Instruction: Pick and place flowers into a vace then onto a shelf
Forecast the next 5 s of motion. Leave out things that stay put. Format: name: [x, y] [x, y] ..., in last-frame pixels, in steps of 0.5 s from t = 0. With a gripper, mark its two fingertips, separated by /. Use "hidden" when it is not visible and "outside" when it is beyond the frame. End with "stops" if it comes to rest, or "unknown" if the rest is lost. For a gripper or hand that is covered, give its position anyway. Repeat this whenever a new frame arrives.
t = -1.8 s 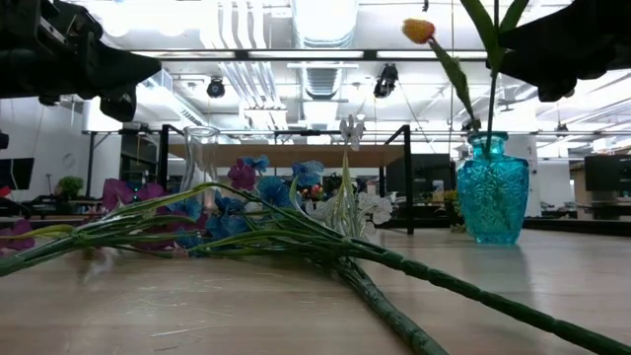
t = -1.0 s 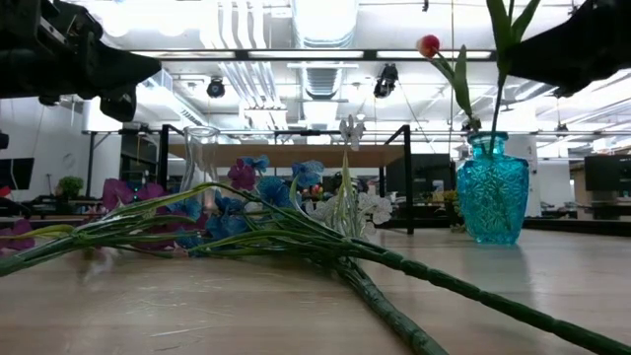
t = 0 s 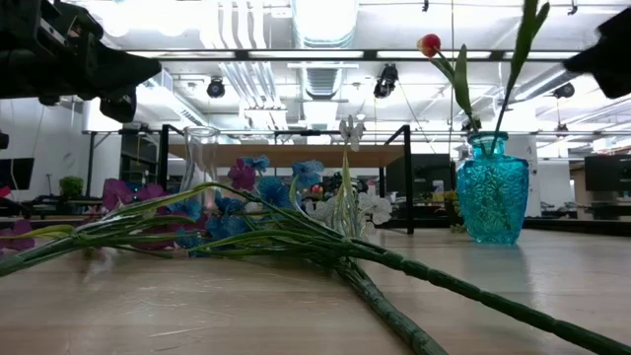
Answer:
robot's left gripper: [157, 70]/[157, 70] [157, 70]/[157, 70] [157, 70]/[157, 70] [157, 70]/[157, 70] [157, 69]/[157, 69] [157, 69]/[157, 69] [157, 69]/[157, 69] [157, 70]/[157, 70] [157, 72]/[157, 72] [158, 73]/[156, 70] [159, 42]/[150, 30]
robot's right gripper: [605, 30]/[570, 62] outside outside outside outside [531, 34]/[531, 34] [537, 54]/[537, 54] [543, 50]/[543, 50] [558, 49]/[558, 49] [557, 51]/[557, 51] [556, 34]/[556, 34]

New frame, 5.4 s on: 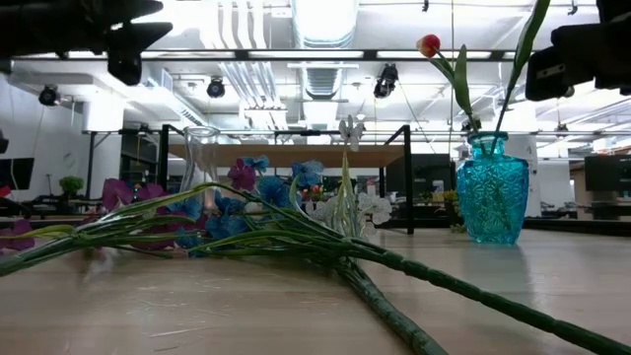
robot's left gripper: [175, 31]/[169, 16] [203, 41]/[204, 24] [166, 23]/[176, 9] [121, 46]/[139, 36] outside/[24, 89] outside outside outside outside outside outside

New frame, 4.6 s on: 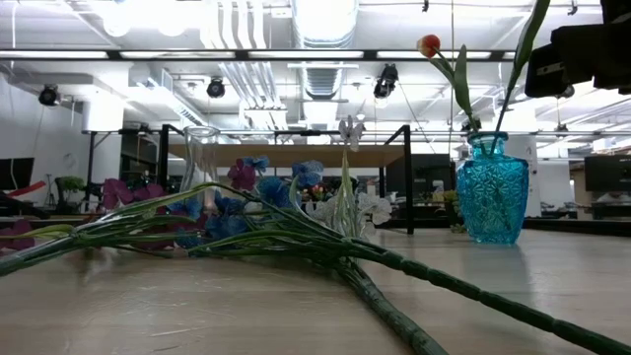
pale pink tulip: hidden hidden hidden hidden [12, 190] [47, 129] [96, 52] [162, 37] [195, 30] [216, 39] [225, 51]
robot's left gripper: outside outside outside outside outside outside [121, 19]/[121, 19] [177, 13]/[177, 13] outside [220, 20]/[220, 20] [228, 23]/[228, 23]
robot's right gripper: [556, 34]/[556, 34] [556, 34]/[556, 34] [556, 34]/[556, 34] [556, 34]/[556, 34] [556, 34]/[556, 34] [556, 34]/[556, 34] [556, 34]/[556, 34] [556, 25]/[556, 25] [557, 19]/[557, 19] [558, 2]/[558, 2] [558, 2]/[558, 2]

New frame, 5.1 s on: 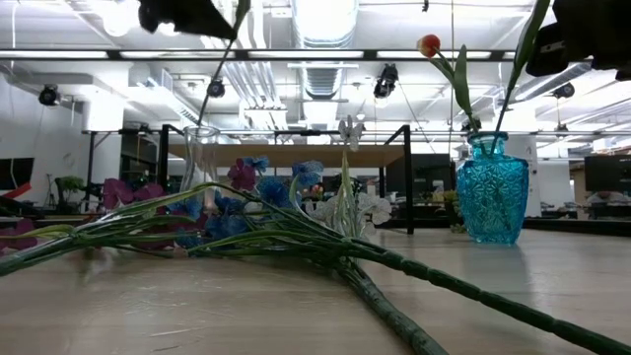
pale pink tulip: [226, 53] [214, 85] [203, 116] [209, 133] stops
robot's left gripper: [228, 34]/[228, 34] [217, 68]/[217, 68] [204, 104]/[204, 104] [204, 100]/[208, 99] [215, 53]/[223, 50] [215, 10]/[219, 1] [219, 8]/outside [206, 71]/[221, 42] [167, 69]/[199, 48] [119, 132]/[161, 123] [59, 196]/[105, 194]

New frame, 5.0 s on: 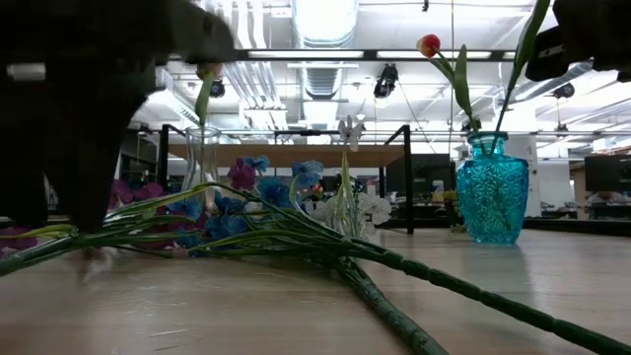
purple flower bunch: [113, 222] [113, 222] [119, 219] [126, 184] [133, 150] [137, 66] hidden hidden hidden hidden hidden
robot's left gripper: [59, 196]/[105, 194] [57, 259]/[103, 256] [89, 230]/[115, 228] [92, 235]/[94, 235] [60, 114]/[62, 114] outside outside outside outside outside outside
robot's right gripper: [558, 3]/[558, 3] [558, 3]/[558, 3] [558, 3]/[558, 3] [558, 3]/[558, 3] [558, 3]/[558, 3] [558, 3]/[558, 3] [558, 4]/[558, 4] outside outside outside outside

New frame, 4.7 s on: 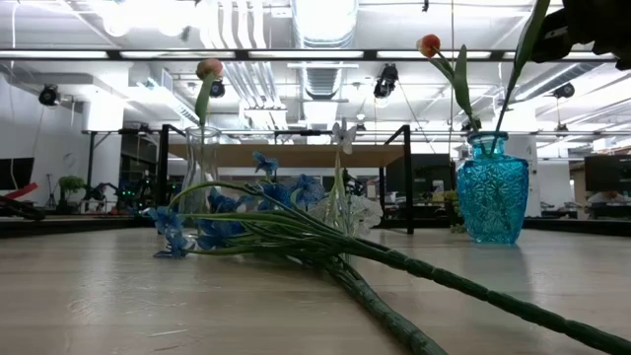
pale pink tulip: [204, 133] [204, 133] [204, 133] [200, 134] [194, 134] [191, 134] [190, 134] [193, 134] stops
purple flower bunch: hidden hidden [243, 37] [237, 50] [229, 68] [222, 80] [220, 89] [217, 101] stops
clear glass vase: [202, 187] [202, 187] [202, 187] [198, 187] [192, 187] [188, 187] stops
robot's left gripper: outside [233, 7]/[233, 7] [242, 31]/[242, 31] [231, 73]/[231, 73] [225, 86]/[225, 86] [217, 100]/[217, 100] [216, 103]/[217, 100] [219, 92]/[221, 82] [233, 93]/[238, 81] [217, 76]/[221, 61] [197, 77]/[198, 60]

